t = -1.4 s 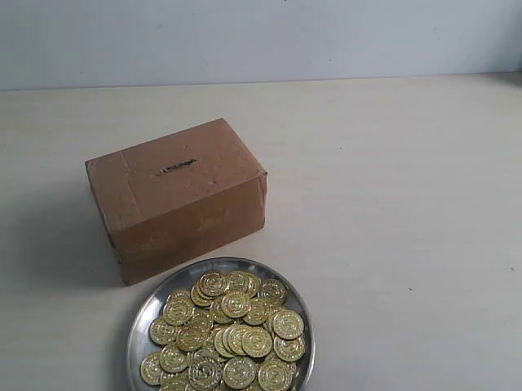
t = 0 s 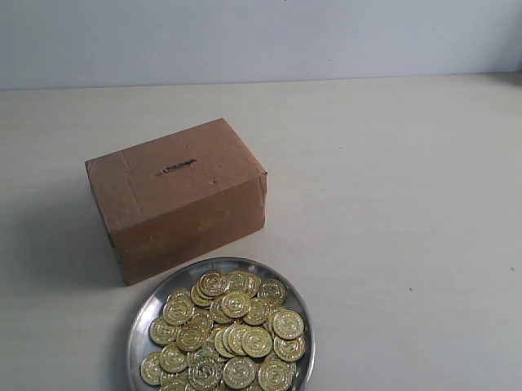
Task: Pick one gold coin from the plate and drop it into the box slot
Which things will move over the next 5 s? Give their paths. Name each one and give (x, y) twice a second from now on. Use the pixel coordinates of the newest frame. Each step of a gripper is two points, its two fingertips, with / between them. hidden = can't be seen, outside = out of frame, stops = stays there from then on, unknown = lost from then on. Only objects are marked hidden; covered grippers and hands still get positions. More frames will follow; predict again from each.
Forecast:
robot's right gripper: outside outside outside (484, 37)/(484, 37) (322, 199)/(322, 199) (243, 308)/(244, 308) (235, 352)/(244, 306) (228, 345)/(234, 298) (241, 342)/(252, 297) (289, 338)/(291, 297) (284, 348)/(287, 296)

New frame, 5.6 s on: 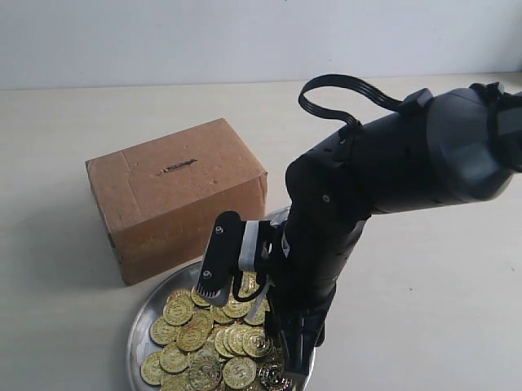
robot's left gripper: outside outside outside outside outside outside outside (13, 301)/(20, 270) (80, 320)/(94, 294) (123, 298)/(136, 273) (159, 288)/(172, 265)
robot's right gripper: (281, 346)/(285, 297) (281, 354)/(287, 304) (281, 354)/(286, 309) (282, 350)/(286, 314) (253, 341)/(260, 305) (195, 353)/(202, 308) (202, 363)/(209, 318) (199, 360)/(205, 314) (182, 343)/(190, 299) (154, 312)/(164, 270) (147, 304)/(159, 263)

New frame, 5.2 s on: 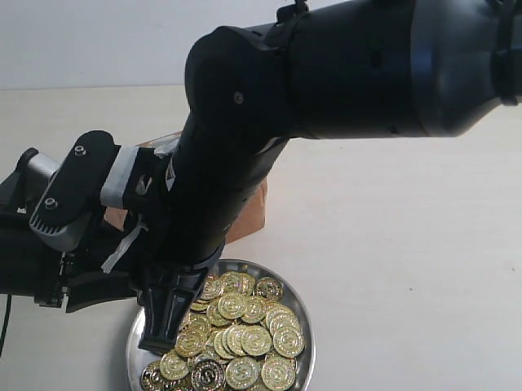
gold coin: hidden hidden hidden hidden (146, 174) (153, 144) (174, 155) (177, 158) (175, 158) (176, 161) (177, 164)
robot's left gripper: (158, 285)/(172, 263) (162, 279)/(166, 273) (163, 278)/(164, 277) (165, 265)/(166, 264) (155, 198)/(156, 198) (174, 143)/(174, 144) (181, 153)/(181, 154) (184, 155)/(184, 156) (180, 155)/(180, 157) (182, 165)/(183, 166) (182, 162)/(182, 163)
robot's right gripper: (147, 304)/(158, 263) (147, 304)/(158, 263) (147, 304)/(158, 263) (202, 290)/(220, 218) (239, 274)/(274, 201) (291, 310)/(334, 234) (309, 310)/(352, 232) stops

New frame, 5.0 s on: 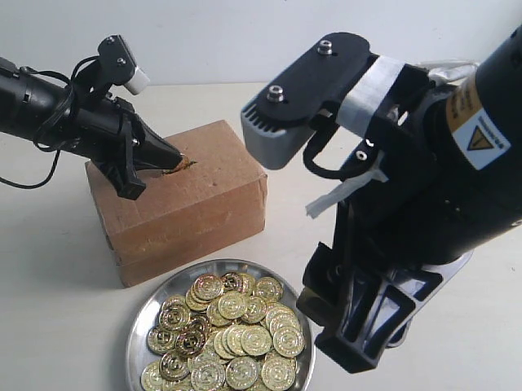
robot's left gripper: (182, 162)/(182, 163) (178, 152)/(187, 172) (149, 43)/(149, 44) outside outside outside outside outside outside outside outside
robot's right gripper: (309, 309)/(352, 231) (308, 310)/(351, 232) (147, 112)/(211, 37) (101, 40)/outside outside outside outside outside outside outside outside

